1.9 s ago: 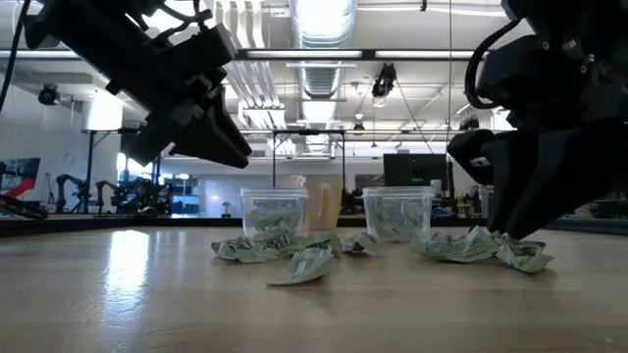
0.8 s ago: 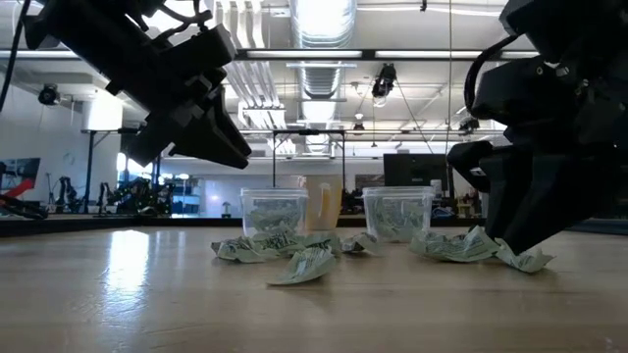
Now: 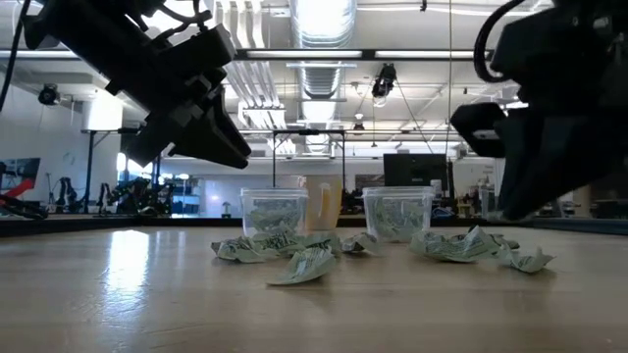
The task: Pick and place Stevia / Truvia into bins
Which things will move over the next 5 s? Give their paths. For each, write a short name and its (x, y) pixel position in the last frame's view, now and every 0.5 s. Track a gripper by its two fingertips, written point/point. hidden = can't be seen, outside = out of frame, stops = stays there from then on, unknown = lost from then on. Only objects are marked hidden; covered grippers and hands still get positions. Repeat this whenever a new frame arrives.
green sweetener packet: (502, 217) (457, 124) (412, 135) (401, 154) (400, 202) (400, 213) stops
green sweetener packet: (237, 250) (237, 250) (237, 250) (237, 250) (237, 250) (237, 250) (237, 250) (239, 250) (240, 250) (237, 247) (225, 230)
robot's left gripper: (246, 153)/(244, 163) (247, 152)/(245, 162) (247, 152)/(245, 161) (247, 152)/(245, 162) (247, 152)/(245, 162) (242, 169)/(233, 175) (229, 218)/(213, 224) (233, 236)/(218, 244) (237, 254)/(222, 262) (227, 258)/(227, 258) (187, 246)/(186, 246)
robot's right gripper: (506, 216)/(506, 216) (462, 116)/(462, 116) (393, 128)/(393, 128) (390, 159)/(390, 159) (394, 157)/(390, 156) (407, 129)/(400, 128) (431, 108)/(424, 108) (434, 102)/(427, 103) stops

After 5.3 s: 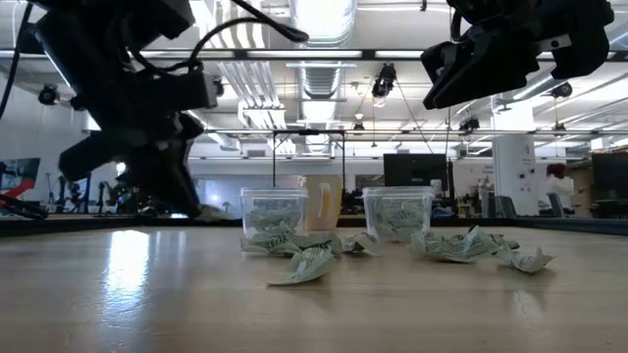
green sweetener packet: (213, 213) (235, 151) (269, 160) (270, 165) (269, 217) stops
green sweetener packet: (501, 242) (501, 242) (501, 242) (501, 242) (501, 242) (501, 242) (501, 242) (501, 242) (498, 241) (490, 233) (467, 218)
robot's left gripper: (196, 212)/(196, 212) (221, 152)/(221, 152) (257, 160)/(257, 160) (258, 164)/(258, 165) (263, 158)/(263, 164) (257, 155)/(255, 162) (256, 155)/(255, 162) (254, 157)/(252, 164) stops
robot's right gripper: (435, 105)/(428, 106) (434, 105)/(428, 106) (433, 103)/(427, 104) (435, 106)/(429, 107) (437, 108)/(431, 109) (496, 146)/(488, 148) (513, 190)/(496, 193) (512, 201)/(488, 204) (494, 245)/(471, 241) (490, 247)/(479, 245) (475, 204)/(472, 204)

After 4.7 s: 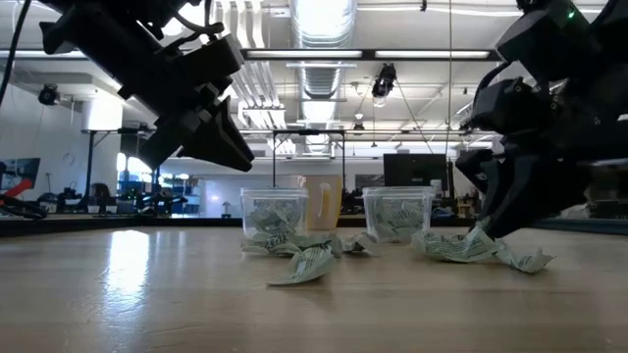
green sweetener packet: (486, 228) (454, 211) (422, 194) (391, 176) (394, 210) stops
robot's left gripper: (250, 159)/(248, 166) (250, 157)/(248, 164) (250, 157)/(248, 164) (250, 158)/(248, 165) (249, 158)/(248, 165) (248, 168)/(242, 172) (266, 201)/(261, 206) (289, 226)/(286, 232) (290, 228)/(287, 235) (282, 232)/(280, 239) (276, 242)/(273, 247)
robot's right gripper: (487, 238)/(481, 237) (450, 165)/(448, 165) (391, 160)/(390, 159) (390, 177)/(389, 177) (399, 181)/(393, 178) (424, 130)/(415, 129) (456, 113)/(447, 115) (458, 113)/(448, 115) (460, 116)/(450, 118) stops

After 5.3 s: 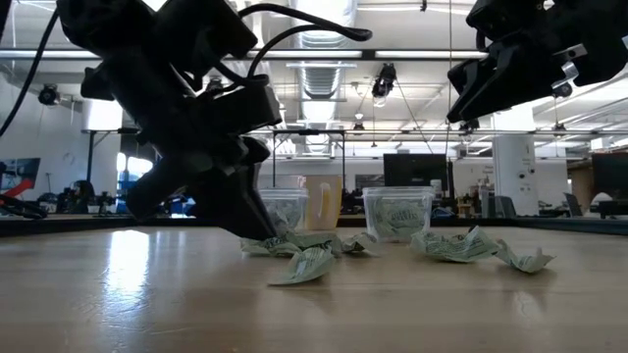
green sweetener packet: (275, 235) (272, 217) (276, 176) (278, 160) (276, 181) (274, 202) (274, 211) stops
robot's left gripper: (271, 247)/(271, 248) (264, 212)/(264, 212) (264, 138)/(264, 138) (265, 158)/(265, 159) (268, 159)/(268, 161) (268, 149)/(269, 155) (268, 117)/(264, 120) (276, 181)/(270, 188) (274, 190)/(268, 197) (266, 205)/(259, 210) (266, 214)/(259, 218)
robot's right gripper: (461, 118)/(451, 120) (461, 118)/(451, 120) (460, 117)/(450, 119) (458, 114)/(448, 116) (457, 113)/(448, 115) (457, 113)/(448, 116) (458, 115)/(449, 118) (460, 120)/(451, 122) (509, 103)/(489, 113) (571, 95)/(532, 106) (573, 84)/(533, 95)

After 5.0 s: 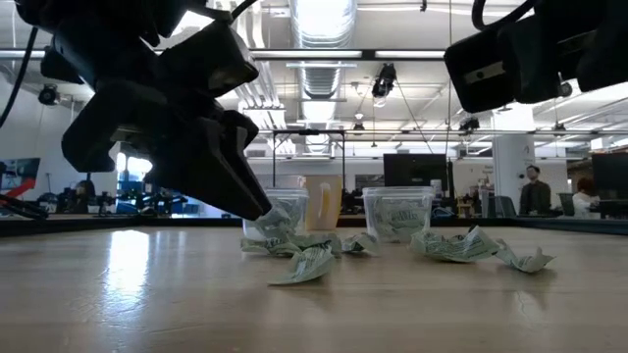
green sweetener packet: (269, 248) (269, 248) (272, 247) (278, 246) (275, 230) (273, 159) (281, 151) (287, 179) (282, 206) (281, 212) (281, 212)
robot's left gripper: (266, 214)/(259, 218) (265, 222)/(256, 228) (267, 243)/(255, 256) (271, 251)/(263, 259) (261, 247)/(261, 247) (261, 157)/(261, 157) (268, 155)/(268, 155) (275, 171)/(276, 175) (277, 173)/(277, 181) (280, 168)/(279, 175) (267, 108)/(264, 112)
robot's right gripper: (573, 84)/(533, 95) (568, 81)/(534, 89) (568, 75)/(541, 82) (567, 79)/(541, 86) (563, 93)/(538, 99) (557, 108)/(534, 113) (552, 114)/(530, 117) (554, 116)/(532, 120) (554, 116)/(532, 120) (557, 122)/(535, 126) (551, 206)/(527, 204)

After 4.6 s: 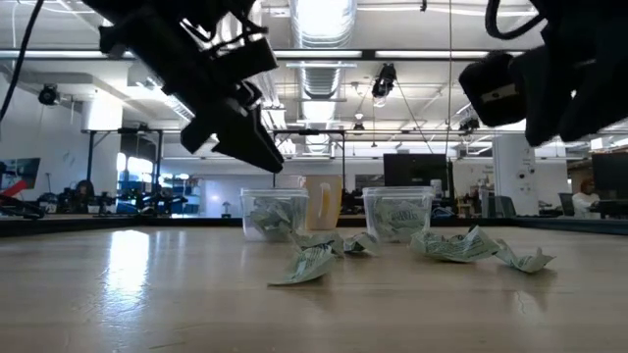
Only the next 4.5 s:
green sweetener packet: (524, 259) (524, 259) (524, 259) (524, 259) (523, 259) (516, 257) (515, 220) (458, 180) (388, 144) (396, 162)
robot's left gripper: (279, 162)/(278, 169) (263, 97)/(259, 100) (253, 92)/(248, 96) stops
robot's right gripper: (558, 135)/(536, 138) (544, 212)/(521, 210) (530, 218)/(505, 214) (550, 235)/(491, 226) (538, 249)/(482, 239) (529, 263)/(493, 254) (502, 216)/(502, 215) (425, 91)/(425, 91) (377, 133)/(377, 133) (387, 155)/(387, 155)

